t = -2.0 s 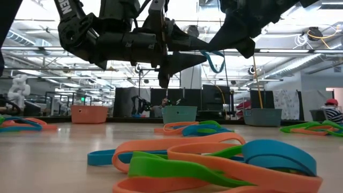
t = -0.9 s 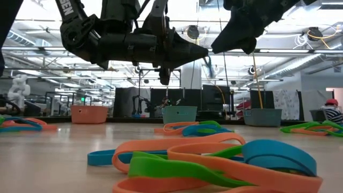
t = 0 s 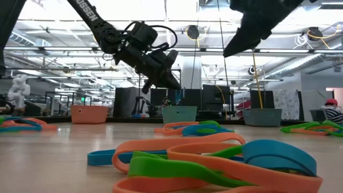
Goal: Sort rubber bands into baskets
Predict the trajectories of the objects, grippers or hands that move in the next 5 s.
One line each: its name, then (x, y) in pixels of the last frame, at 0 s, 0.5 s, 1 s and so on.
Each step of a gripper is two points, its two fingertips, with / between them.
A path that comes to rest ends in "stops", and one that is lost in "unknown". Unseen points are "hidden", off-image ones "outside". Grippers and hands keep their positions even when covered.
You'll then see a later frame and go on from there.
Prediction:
blue rubber band: (189, 128) (189, 128) (189, 128) (189, 128) (189, 128) (189, 128) (189, 128) (188, 124) (182, 107) (176, 89) (176, 91)
robot's left gripper: (180, 88)/(180, 88) (178, 91)/(182, 87) (176, 94)/(180, 90) (174, 92)/(178, 89) (182, 72)/(183, 68) (185, 108)/(187, 109) (191, 122)/(193, 122) (190, 130)/(192, 131) (187, 120)/(187, 120) (176, 81)/(176, 81) (169, 85)/(169, 85)
robot's right gripper: (225, 52)/(223, 56) (222, 54)/(222, 58) (220, 51)/(219, 55) (224, 55)/(223, 58) (231, 51)/(229, 55) (230, 50)/(229, 55) (234, 53)/(232, 58) (233, 53)/(232, 58) (234, 54)/(232, 58) (234, 54)/(232, 58) (232, 53)/(230, 56)

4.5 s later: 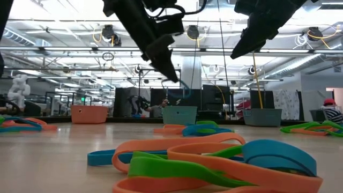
blue rubber band: (176, 89) (176, 91) (176, 94) (176, 97) (176, 100) hidden hidden hidden hidden hidden hidden
blue rubber band: (20, 124) (20, 124) (20, 124) (20, 124) (20, 124) (20, 124) (20, 124) (20, 125) (20, 125) (45, 116) (108, 94)
robot's left gripper: (176, 81)/(176, 81) (169, 85)/(169, 85) (174, 93)/(174, 93) (175, 91)/(176, 91) (174, 90)/(177, 89) (153, 77)/(152, 70) (43, 98)/(33, 99) (16, 127)/(4, 129) (6, 132)/outside (20, 119)/(20, 119) (116, 72)/(116, 72)
robot's right gripper: (234, 54)/(232, 58) (232, 53)/(230, 56) (222, 54)/(224, 53) (222, 54)/(224, 53) (223, 55)/(225, 54) (226, 47)/(224, 51) (231, 41)/(229, 47) (239, 34)/(235, 42) stops

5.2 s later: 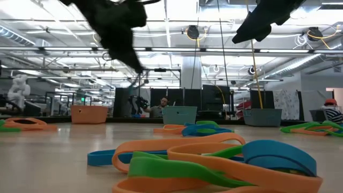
blue rubber band: (133, 86) (156, 88) (172, 94) (178, 102) hidden hidden hidden hidden hidden hidden hidden
robot's left gripper: (144, 71)/(144, 71) (169, 68)/(169, 68) (177, 86)/(177, 86) (184, 96)/(184, 96) (180, 98)/(185, 93) (170, 82)/(173, 77) (186, 50)/(187, 43) (193, 4)/outside outside outside (205, 1)/outside
robot's right gripper: (238, 35)/(233, 42) (226, 42)/(228, 42) (225, 46)/(228, 46) (224, 48)/(227, 47) (224, 48)/(226, 47) (225, 49)/(226, 51) (329, 22)/(320, 42) outside outside outside outside

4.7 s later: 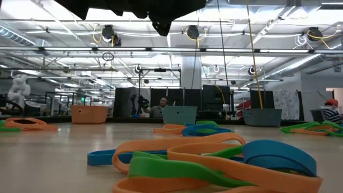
blue rubber band: hidden hidden hidden hidden hidden (262, 23) (264, 25) (231, 30) (199, 72) (178, 99) (176, 101)
robot's left gripper: (205, 1)/outside (204, 5)/outside (207, 10)/outside outside outside outside (250, 0)/outside (229, 22)/(229, 21) (185, 74)/(185, 74) (177, 94)/(177, 94) (176, 96)/(178, 95)
robot's right gripper: outside outside outside outside outside outside outside/(254, 1) (249, 17)/(234, 30) (217, 43)/(215, 43) (216, 71)/(220, 67) (211, 74)/(215, 71)

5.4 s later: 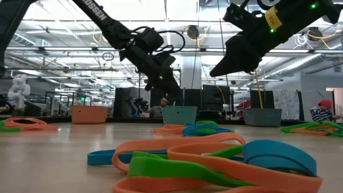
blue rubber band: (201, 130) (201, 130) (201, 130) (200, 131) (199, 130) (198, 126) (196, 121) (195, 116) (183, 95) (175, 78) (171, 104)
robot's left gripper: (176, 94)/(180, 90) (169, 82)/(170, 76) (190, 82)/(190, 79) (199, 130)/(198, 133) (195, 118)/(194, 121) (192, 124)/(192, 128) (194, 132)/(194, 136) (193, 112)/(193, 112) (184, 57)/(184, 57) (178, 78)/(178, 78) (179, 102)/(180, 102)
robot's right gripper: (212, 74)/(215, 71) (223, 73)/(223, 71) (243, 46)/(242, 47) (245, 47)/(244, 49) (245, 47)/(244, 49) (246, 49)/(245, 51) (250, 53)/(247, 55) (250, 53)/(247, 56) (242, 66)/(241, 67) (219, 72)/(221, 72) (218, 82)/(220, 81)

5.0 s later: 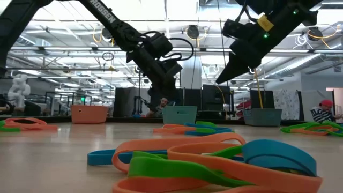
blue rubber band: (134, 157) (134, 157) (134, 157) (134, 157) (134, 157) (134, 158) (134, 158) (135, 157) (158, 87) (166, 72) (167, 95)
robot's left gripper: (179, 102)/(180, 102) (176, 103)/(179, 102) (163, 90)/(166, 88) (155, 78)/(153, 72) (137, 98)/(127, 90) (136, 148)/(123, 146) (134, 150)/(122, 149) (133, 164)/(123, 165) (164, 73)/(164, 73) (165, 67)/(165, 67) (167, 90)/(167, 90)
robot's right gripper: (218, 82)/(220, 81) (217, 82)/(219, 81) (218, 83)/(220, 81) (239, 71)/(232, 80) (234, 43)/(226, 56) (241, 42)/(232, 55) (237, 44)/(228, 56) (237, 43)/(228, 56) (238, 45)/(229, 57) (239, 47)/(230, 59) (239, 50)/(229, 61)

